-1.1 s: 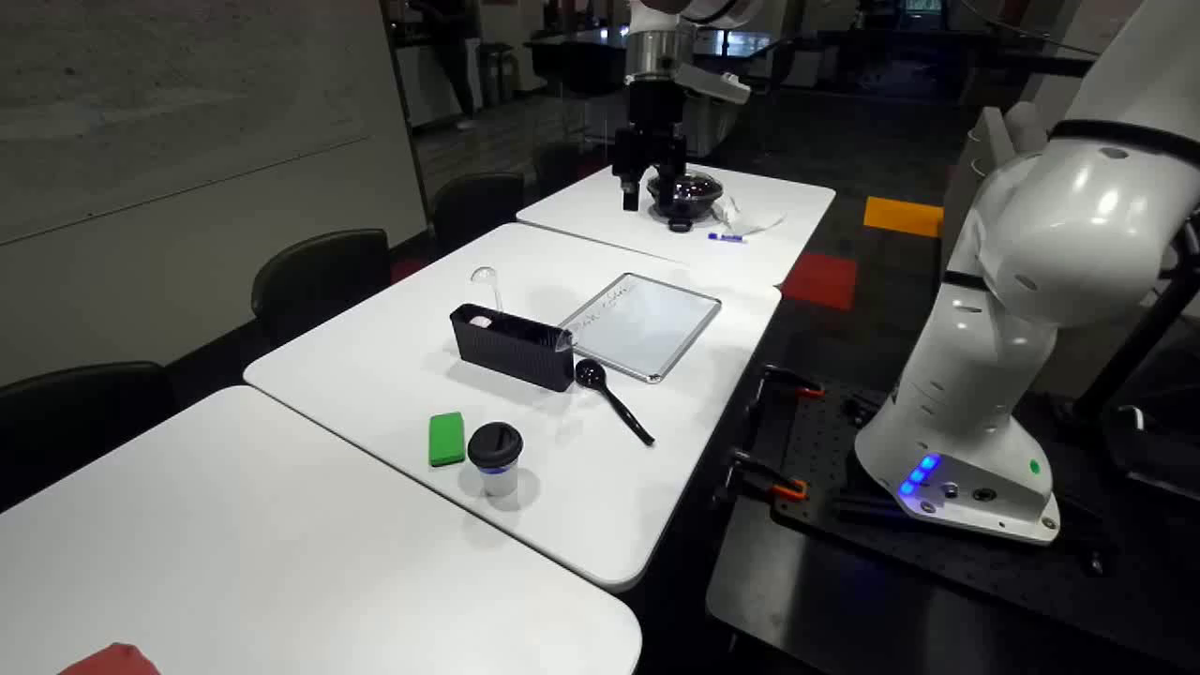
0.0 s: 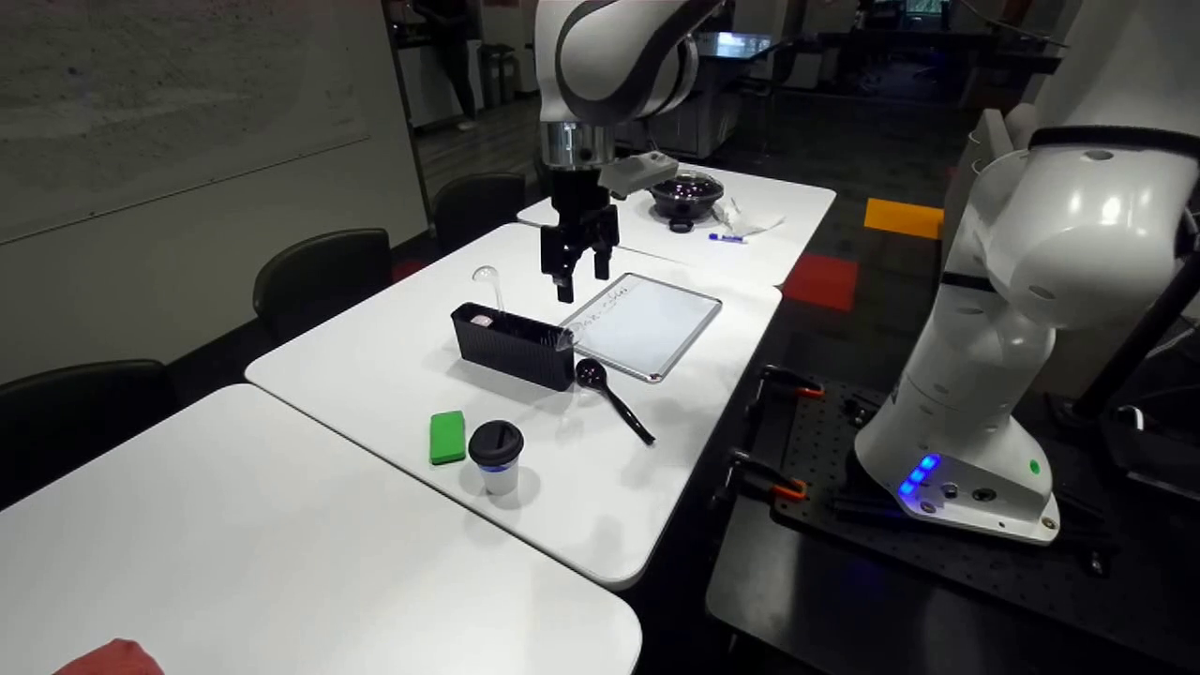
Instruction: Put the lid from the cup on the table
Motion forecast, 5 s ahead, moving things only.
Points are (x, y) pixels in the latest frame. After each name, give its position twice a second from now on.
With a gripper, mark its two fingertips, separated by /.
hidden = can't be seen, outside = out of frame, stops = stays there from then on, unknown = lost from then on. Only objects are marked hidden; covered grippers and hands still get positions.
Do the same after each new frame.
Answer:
gripper: (600, 279)/(567, 300) (567, 339)/(539, 369) (565, 342)/(538, 373) (529, 383)/(502, 426) (507, 400)/(480, 446) (500, 408)/(471, 452) (497, 414)/(467, 455) (498, 414)/(467, 454) (505, 417)/(474, 457) (507, 423)/(481, 460) (507, 428)/(482, 464)

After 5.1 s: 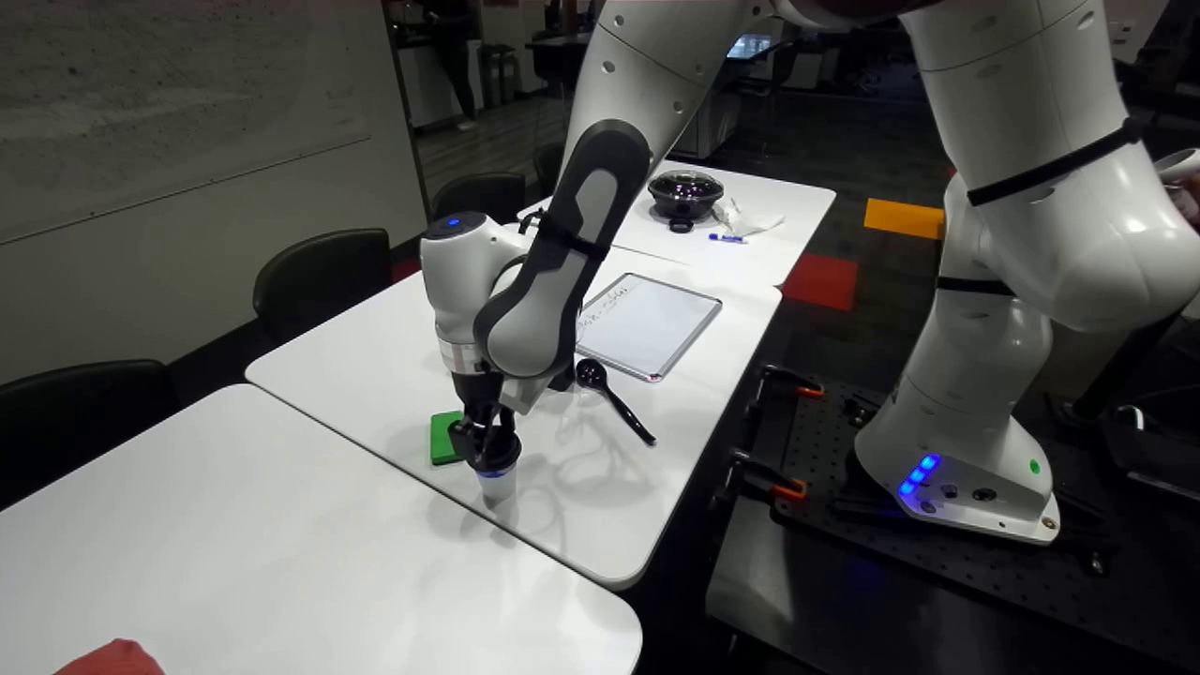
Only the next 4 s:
black cup lid: (493, 450) (493, 450) (486, 442) (479, 433) (498, 397) (557, 374) (606, 418) (621, 463) (621, 463)
gripper: (506, 429)/(482, 464) (505, 431)/(482, 465) (503, 431)/(480, 464) (488, 416)/(464, 449) (508, 382)/(484, 415) (571, 352)/(546, 381) (626, 367)/(601, 396) (637, 376)/(609, 410) (618, 379)/(590, 414)

